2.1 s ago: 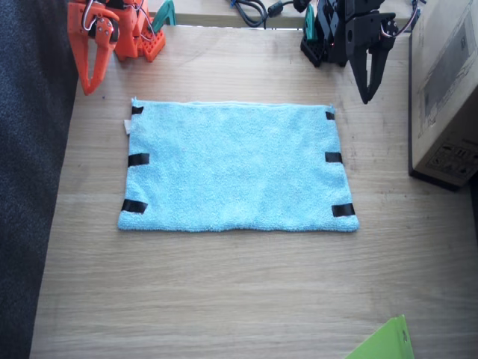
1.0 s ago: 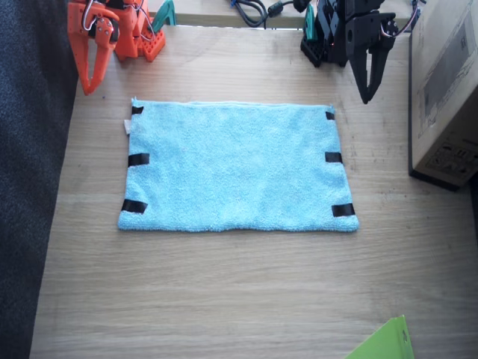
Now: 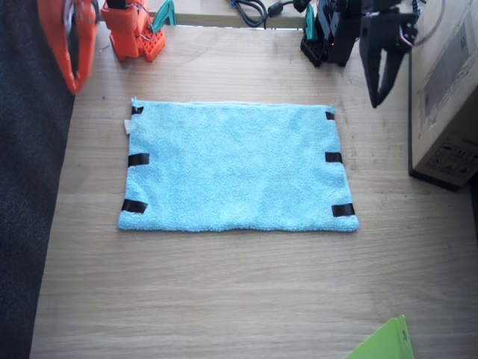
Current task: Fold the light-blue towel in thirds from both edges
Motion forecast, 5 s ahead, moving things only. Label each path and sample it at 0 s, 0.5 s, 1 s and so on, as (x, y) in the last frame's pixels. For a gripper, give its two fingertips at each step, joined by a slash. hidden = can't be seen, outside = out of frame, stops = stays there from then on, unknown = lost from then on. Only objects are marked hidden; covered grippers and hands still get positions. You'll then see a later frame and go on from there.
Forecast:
left gripper: (74, 93)/(77, 92) (90, 110)/(101, 107) (106, 127)/(125, 122) (115, 137)/(139, 132) (116, 138)/(140, 132) (116, 138)/(140, 131) (115, 138)/(140, 130) (115, 138)/(141, 130) (118, 138)/(143, 130) (125, 139)/(147, 128) (128, 139)/(149, 128)
right gripper: (374, 108)/(377, 105) (364, 115)/(374, 115) (355, 123)/(371, 124) (343, 125)/(364, 128) (331, 119)/(352, 124) (331, 124)/(352, 129) (330, 129)/(352, 134) (329, 132)/(351, 137) (327, 133)/(348, 138) (326, 131)/(347, 137) (326, 131)/(344, 136)

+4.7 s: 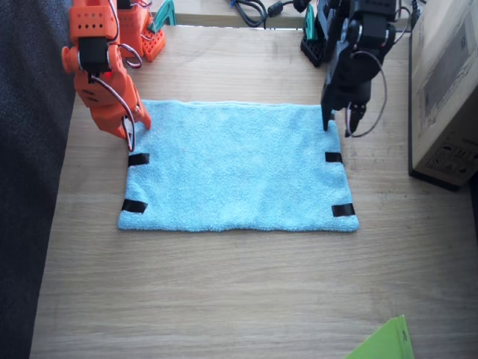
left gripper: (128, 139)/(149, 128) (129, 139)/(149, 127) (129, 139)/(148, 127) (130, 135)/(139, 127) (134, 126)/(141, 121) (149, 119)/(154, 114) (167, 124)/(172, 119) (186, 128)/(190, 123) (203, 129)/(206, 124) (220, 131)/(222, 125) (225, 132)/(227, 126)
right gripper: (326, 131)/(347, 137) (326, 131)/(342, 135) (326, 131)/(337, 133) (325, 129)/(332, 130) (321, 126)/(328, 127) (314, 122)/(322, 123) (305, 119)/(312, 121) (286, 117)/(291, 120) (273, 116)/(278, 120) (261, 114)/(266, 119) (260, 114)/(265, 120)

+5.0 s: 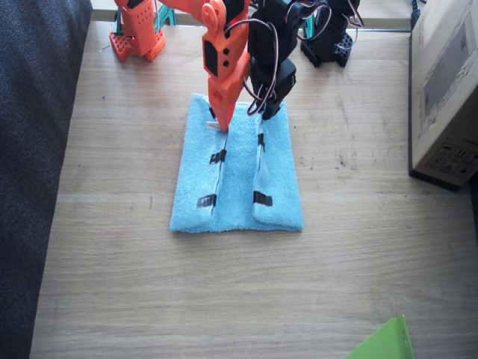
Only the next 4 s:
left gripper: (225, 132)/(227, 126) (228, 128)/(239, 106) (186, 105)/(205, 87) (170, 112)/(190, 94) (156, 119)/(178, 102) (136, 123)/(149, 113) (105, 114)/(108, 111) (85, 102)/(88, 100) (80, 92)/(83, 91)
right gripper: (260, 114)/(265, 120) (259, 111)/(265, 117) (253, 111)/(258, 117) (249, 111)/(255, 120) (255, 110)/(269, 127) (323, 115)/(338, 127) (379, 112)/(382, 110) (379, 102)/(383, 100) (375, 102)/(381, 99)

